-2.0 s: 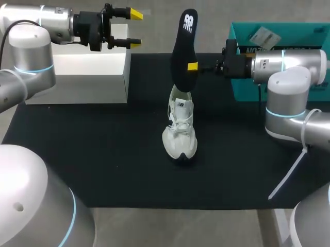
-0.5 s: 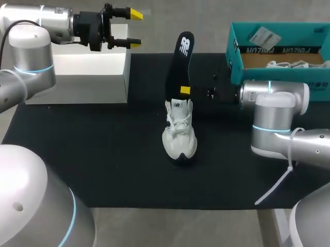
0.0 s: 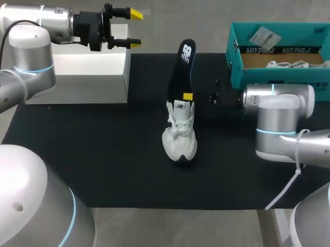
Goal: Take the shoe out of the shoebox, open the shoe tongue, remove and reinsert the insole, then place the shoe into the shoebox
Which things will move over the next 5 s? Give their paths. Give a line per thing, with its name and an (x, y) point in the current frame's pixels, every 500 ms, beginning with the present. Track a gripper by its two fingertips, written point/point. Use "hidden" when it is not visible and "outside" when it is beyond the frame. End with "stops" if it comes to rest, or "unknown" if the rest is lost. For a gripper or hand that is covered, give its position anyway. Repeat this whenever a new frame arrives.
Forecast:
black insole with white logo: (182, 78) (183, 79) (182, 83) (182, 87) (183, 91) (183, 92) (182, 96) (181, 104) (180, 109) (180, 110) (179, 120)
right gripper: (184, 96)/(184, 98) (184, 89)/(184, 95) (184, 91)/(184, 95) (184, 93)/(184, 96) (183, 95)/(184, 98) (183, 84)/(184, 92) (184, 89)/(185, 91) (183, 96)/(184, 99) (182, 93)/(184, 97) (183, 91)/(184, 93) (179, 100)/(180, 103)

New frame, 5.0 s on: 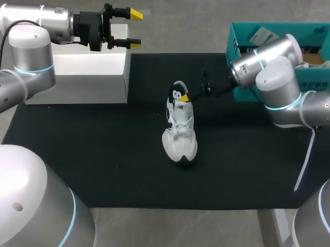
right gripper: (179, 100)/(180, 103) (178, 99)/(179, 102) (176, 99)/(178, 101) (176, 100)/(177, 103) (173, 98)/(179, 105) (172, 95)/(180, 104) (173, 98)/(179, 104) (174, 99)/(176, 102) (171, 99)/(178, 104) (170, 97)/(180, 105) (171, 95)/(181, 101)

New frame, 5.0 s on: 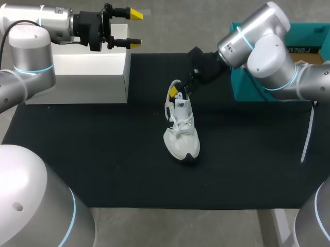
right gripper: (171, 95)/(181, 101) (176, 89)/(189, 92) (181, 86)/(191, 90) (185, 86)/(189, 88) (188, 86)/(189, 87) (184, 92)/(186, 92) (177, 99)/(180, 99) (178, 108)/(181, 108) (179, 113)/(182, 112) stops

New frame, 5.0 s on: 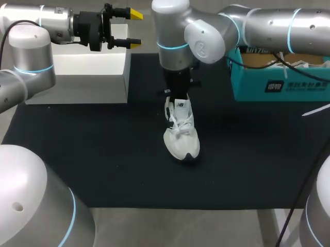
right gripper: (179, 111)/(182, 110) (178, 113)/(181, 112) (181, 103)/(184, 102) (179, 110)/(183, 109) (177, 105)/(180, 104) (177, 107)/(180, 106) (176, 108)/(180, 107) (176, 108)/(179, 107) (179, 102)/(182, 101) stops

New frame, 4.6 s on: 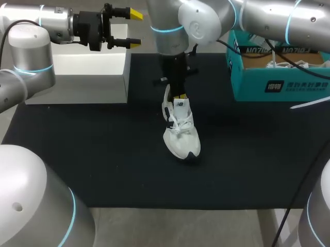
right gripper: (179, 101)/(182, 101) (179, 101)/(182, 100) (179, 100)/(182, 100) (178, 100)/(181, 100) (178, 102)/(181, 101) (176, 105)/(184, 105) (170, 108)/(189, 107) (164, 109)/(192, 107) (167, 110)/(191, 108) (171, 112)/(188, 110) (175, 113)/(185, 112)

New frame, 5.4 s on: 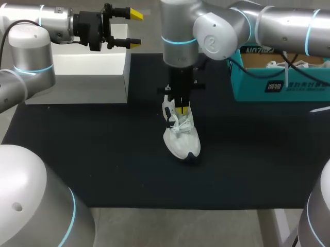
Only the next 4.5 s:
right gripper: (181, 114)/(184, 114) (180, 111)/(183, 111) (176, 105)/(179, 104) (178, 104)/(180, 103) (181, 97)/(183, 96) (181, 93)/(182, 92) (181, 93)/(182, 92) (180, 93)/(181, 92) (177, 94)/(178, 92) (175, 94)/(176, 92)

